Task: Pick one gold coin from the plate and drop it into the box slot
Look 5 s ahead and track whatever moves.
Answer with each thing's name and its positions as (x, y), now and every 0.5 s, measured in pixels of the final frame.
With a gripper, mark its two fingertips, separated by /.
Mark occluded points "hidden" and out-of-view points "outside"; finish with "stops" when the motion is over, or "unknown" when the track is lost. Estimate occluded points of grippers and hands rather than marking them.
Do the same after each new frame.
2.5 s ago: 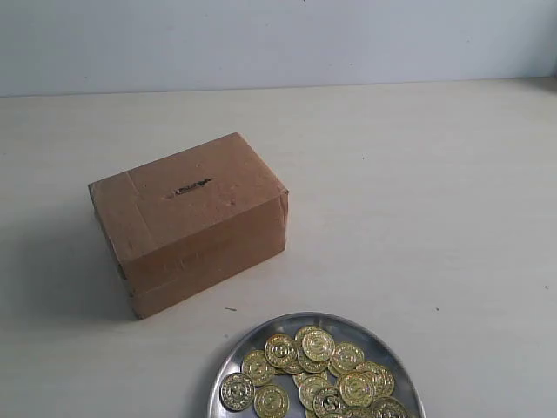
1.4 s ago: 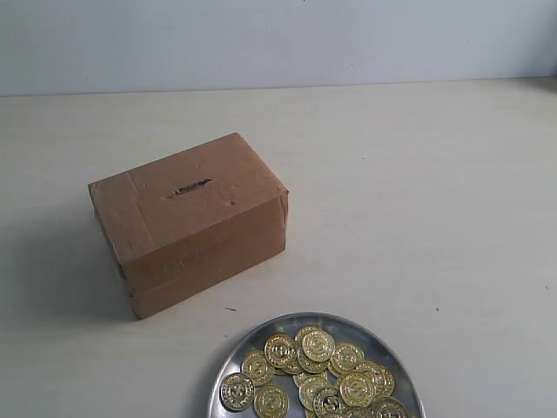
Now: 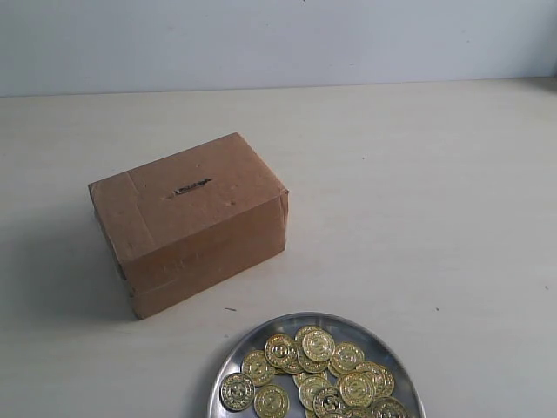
robot's right gripper: outside outside outside outside outside outside (531, 167)/(531, 167) (412, 290)/(412, 290) (390, 389)/(390, 388) outside outside

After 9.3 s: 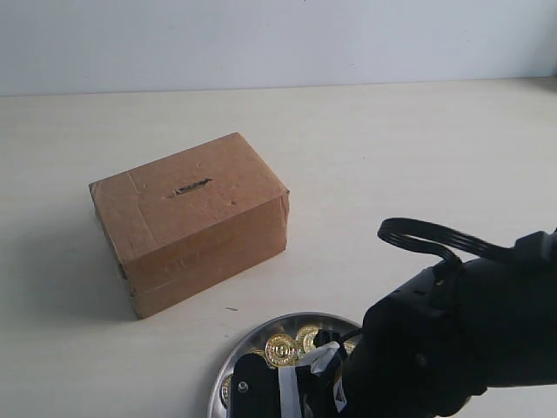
robot's left gripper: outside outside outside outside outside outside (11, 264)/(17, 259) (118, 346)/(129, 327) (181, 376)/(192, 355) (196, 370)/(218, 349) (224, 353)/(247, 338)
robot's right gripper: outside outside outside outside/(284, 416) outside/(240, 371) outside/(242, 376) outside/(243, 377) (223, 409)/(227, 345) (228, 396)/(230, 333) (227, 395)/(230, 332) (225, 391)/(229, 329)

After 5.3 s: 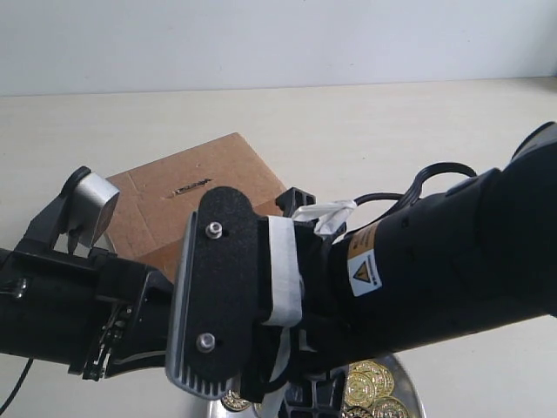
gold coin: hidden hidden hidden hidden (210, 241) (190, 177) (192, 173) (196, 182) hidden hidden hidden
robot's left gripper: (224, 353)/(246, 339) (228, 349)/(243, 339) (235, 343)/(236, 342) (230, 339)/(231, 339) (201, 167)/(203, 168) (191, 169)/(191, 170) (200, 182)/(201, 183) (202, 190)/(202, 191) (197, 175)/(208, 195) (180, 116)/(181, 117) (152, 66)/(152, 66)
robot's right gripper: (222, 386)/(226, 324) (217, 377)/(223, 316) (215, 375)/(223, 314) (233, 373)/(242, 289) (319, 395)/(320, 394) (316, 402)/(316, 401) (316, 402)/(316, 401) (317, 404)/(317, 403) (318, 405)/(318, 404) (269, 345)/(269, 345) (264, 338)/(264, 337)

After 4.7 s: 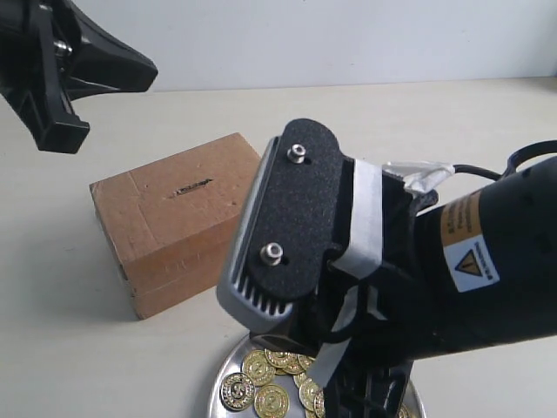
robot's left gripper: (160, 80)/(161, 81) (137, 45)/(138, 46) outside outside outside outside outside outside outside outside outside
robot's right gripper: (264, 339)/(264, 338) (264, 336)/(264, 335) (320, 212)/(320, 212) outside outside outside outside outside outside outside outside

